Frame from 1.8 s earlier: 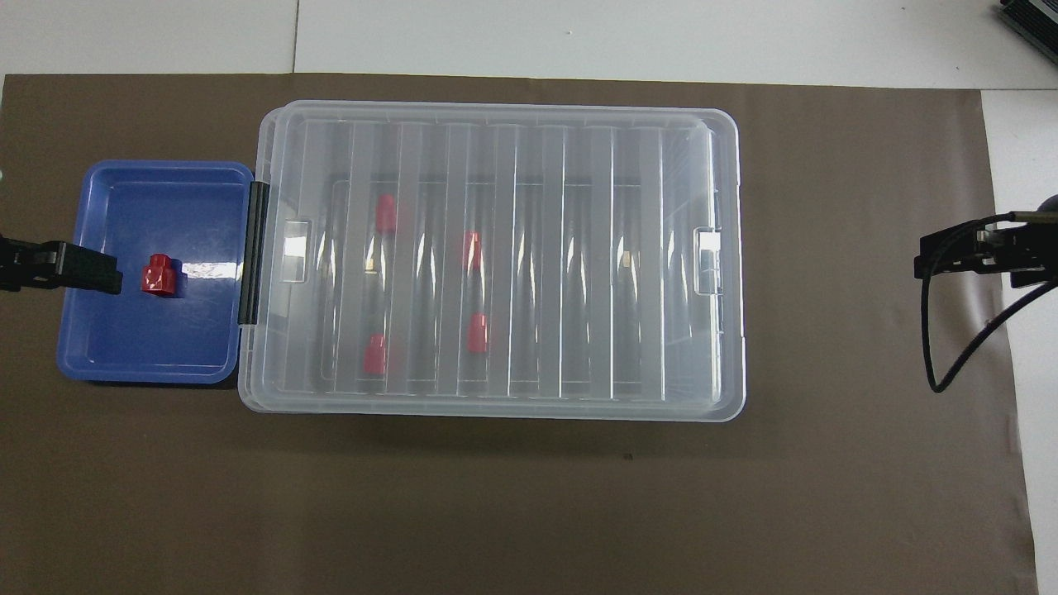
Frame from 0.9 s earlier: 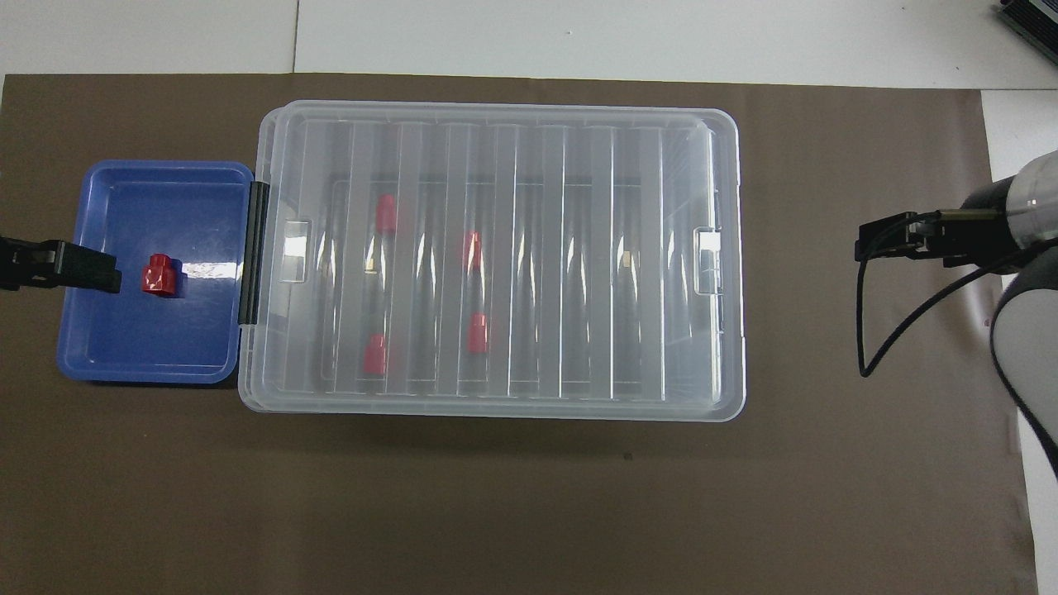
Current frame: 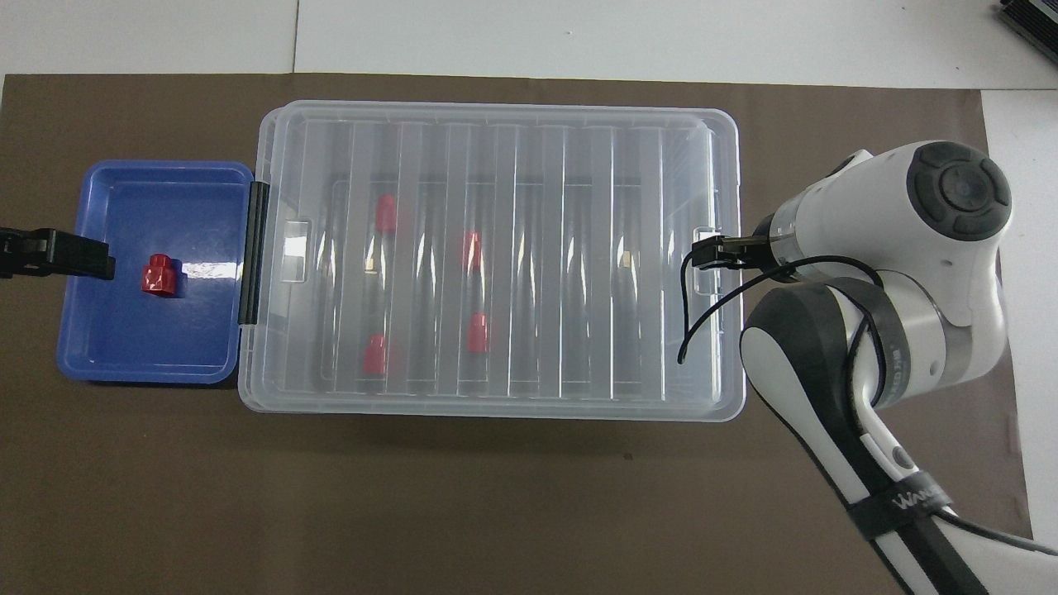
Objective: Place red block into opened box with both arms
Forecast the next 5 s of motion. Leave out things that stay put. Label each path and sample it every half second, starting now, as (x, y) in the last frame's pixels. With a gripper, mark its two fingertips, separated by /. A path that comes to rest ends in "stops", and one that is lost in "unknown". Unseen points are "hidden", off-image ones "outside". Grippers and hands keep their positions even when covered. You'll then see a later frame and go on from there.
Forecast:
clear plastic box lid: (496, 259) (525, 259) (555, 259) (585, 260) (612, 262) (631, 263) stops
red block: (159, 276) (159, 276) (159, 276) (159, 276) (159, 276) (153, 275) (149, 259) (148, 217) (249, 204) (313, 207) (338, 223)
robot's left gripper: (103, 267)/(6, 266) (74, 246)/outside (98, 230)/(15, 231) (146, 246)/(78, 247) (174, 271)/(113, 271) (164, 272)/(131, 272) (160, 268)/(138, 269) (159, 199)/(133, 203) (269, 188)/(243, 197) (325, 193)/(299, 200) (355, 214)/(332, 219)
robot's right gripper: (775, 261)/(708, 259) (810, 256)/(742, 254) (844, 254)/(775, 250) (875, 258)/(805, 251) (902, 265)/(831, 256) (923, 269)/(852, 259) (929, 271)/(857, 260) (952, 255)/(874, 244) (1014, 270)/(925, 254) (1022, 274)/(932, 257) (1022, 274)/(932, 257)

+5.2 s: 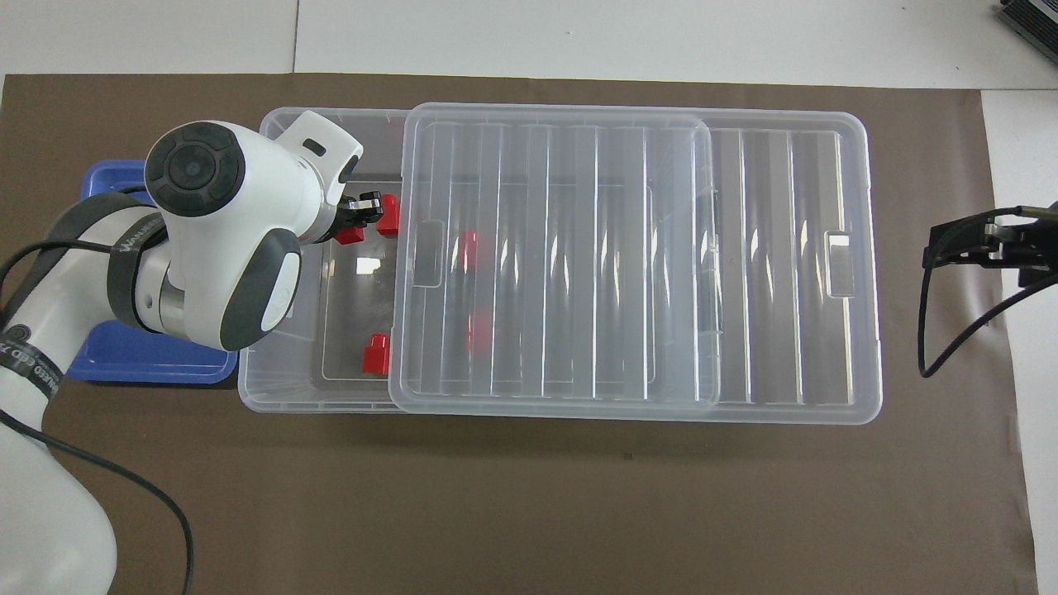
red block: (347, 228) (357, 247) (364, 258) stops
robot's left gripper: (359, 217)/(336, 221) (367, 238)/(345, 241) (374, 250)/(353, 253) (374, 254)/(351, 257) (379, 246)/(334, 251) (371, 237)/(323, 245) (347, 238)/(293, 247) (239, 227)/(150, 243) (64, 254)/outside (88, 273)/outside (102, 272)/(2, 276)
robot's right gripper: (1021, 274)/(932, 257) (1022, 274)/(933, 257) (1023, 274)/(933, 257) (1023, 275)/(934, 257) (1023, 275)/(934, 258) (1023, 275)/(934, 258) (1023, 275)/(934, 258) (1025, 265)/(937, 252) (973, 244)/(934, 244) (901, 238)/(900, 238) (855, 234)/(855, 234)

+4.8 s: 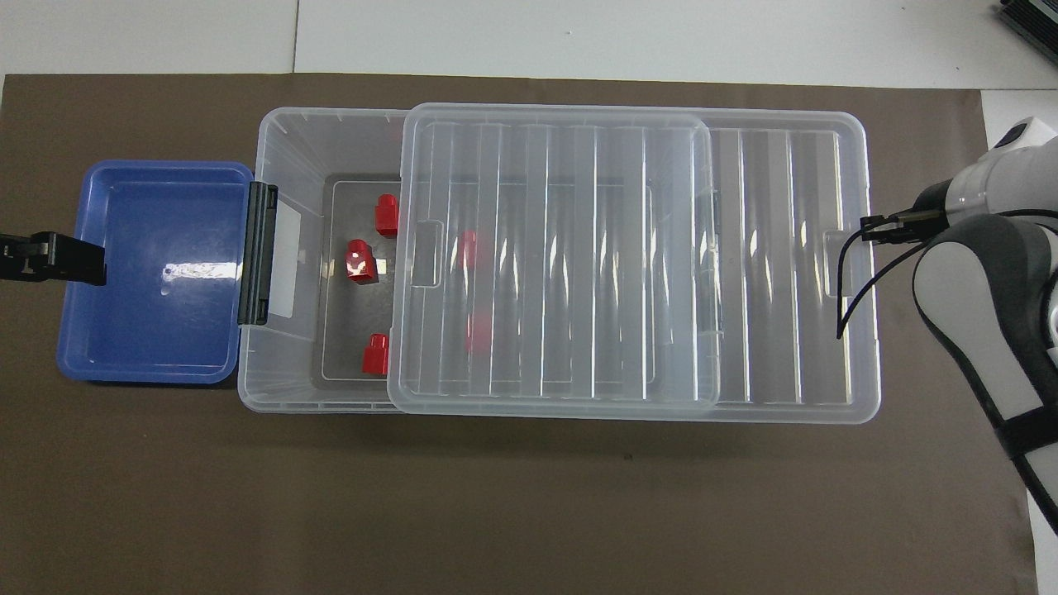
clear plastic box lid: (635, 263) (599, 262) (563, 261) (535, 259) (522, 259) (512, 259) (496, 259) stops
robot's left gripper: (94, 273)/outside (99, 272)/outside (104, 272)/(6, 276) (117, 271)/(21, 275) stops
robot's right gripper: (868, 236)/(867, 236) (835, 232)/(834, 232) (795, 230)/(795, 230) (773, 231)/(773, 231) (760, 234)/(759, 234) (752, 231)/(751, 231) (739, 232)/(738, 232) (756, 234)/(756, 234) (836, 237)/(835, 237) (975, 270)/(907, 267) (1003, 287)/(913, 278)

